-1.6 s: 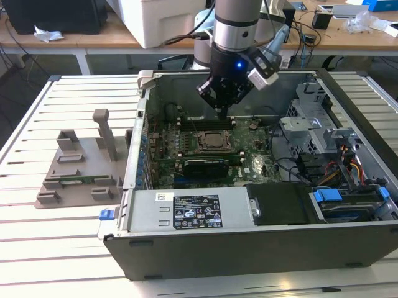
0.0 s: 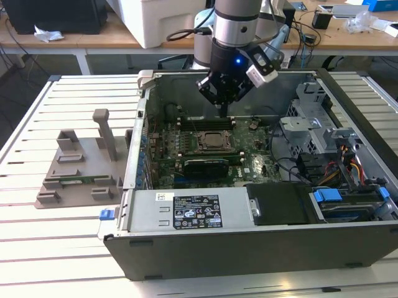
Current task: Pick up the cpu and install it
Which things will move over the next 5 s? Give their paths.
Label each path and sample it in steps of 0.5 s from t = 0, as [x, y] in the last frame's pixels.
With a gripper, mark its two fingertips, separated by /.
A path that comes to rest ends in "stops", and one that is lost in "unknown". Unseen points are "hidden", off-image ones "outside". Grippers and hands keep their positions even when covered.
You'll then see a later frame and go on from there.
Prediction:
gripper: [222, 114]/[222, 114] [222, 112]/[222, 112] [222, 113]/[222, 113] [222, 113]/[222, 113] [220, 113]/[220, 113] [219, 113]/[219, 113] [216, 113]/[215, 113] [213, 113]/[212, 113] [209, 113]/[209, 113] [207, 113]/[207, 113] [205, 113]/[205, 113]

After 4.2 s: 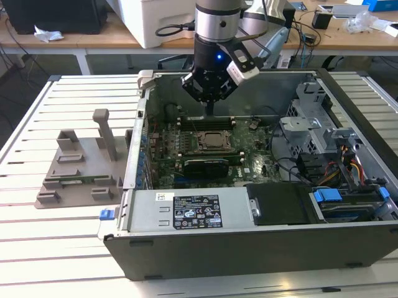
gripper: [208, 113]/[208, 113] [206, 113]/[206, 113] [204, 113]/[204, 113] [203, 113]/[202, 113] [200, 114]/[200, 114] [197, 114]/[197, 114] [195, 114]/[194, 114] [193, 114]/[192, 114] [191, 114]/[191, 114] [189, 114]/[189, 114] [187, 113]/[187, 113]

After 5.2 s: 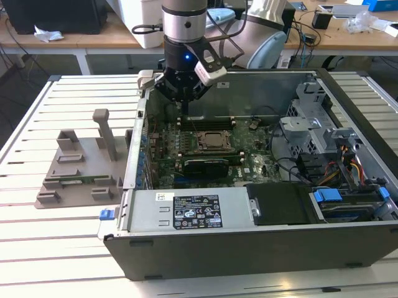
metal CPU socket lever: [192, 122] [192, 122] [192, 122] [194, 121] [195, 121] [197, 121] [197, 120] [203, 123] [210, 126] stops
gripper: [184, 113]/[184, 113] [183, 113]/[182, 113] [183, 113]/[182, 113] [187, 113]/[186, 113] [191, 113]/[190, 113] [192, 113]/[192, 113] [192, 113]/[192, 113] [194, 113]/[194, 113] [196, 115]/[196, 115] stops

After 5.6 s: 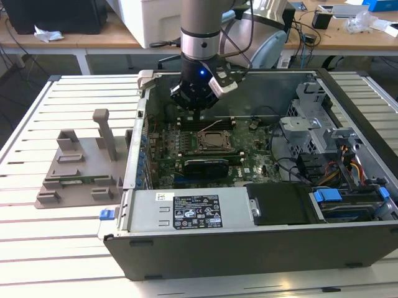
gripper: [196, 121]/[196, 121] [196, 122]/[196, 122] [196, 122]/[196, 122] [196, 121]/[196, 121] [198, 121]/[198, 121] [199, 122]/[199, 122] [200, 123]/[200, 123] [201, 125]/[200, 125] [203, 125]/[203, 125] [207, 127]/[206, 127] [209, 127]/[209, 127]

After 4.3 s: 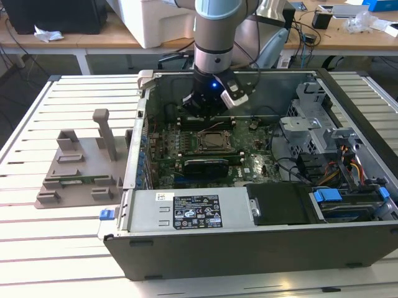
gripper: [205, 126]/[205, 126] [208, 127]/[208, 127] [210, 127]/[210, 127] [213, 128]/[212, 128] [214, 128]/[214, 128] [215, 129]/[215, 129] [216, 130]/[216, 130] [217, 131]/[217, 131] [218, 129]/[217, 129] [218, 128]/[218, 128] [219, 132]/[218, 132]

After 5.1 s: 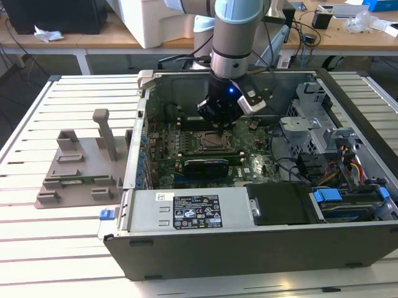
gripper: [219, 133]/[219, 133] [219, 134]/[219, 134] [219, 131]/[219, 131] [220, 128]/[219, 128] [220, 121]/[220, 121] [221, 118]/[221, 118] [221, 114]/[221, 114] [221, 114]/[221, 114] [221, 114]/[221, 114] [222, 118]/[222, 118] [223, 125]/[223, 125]

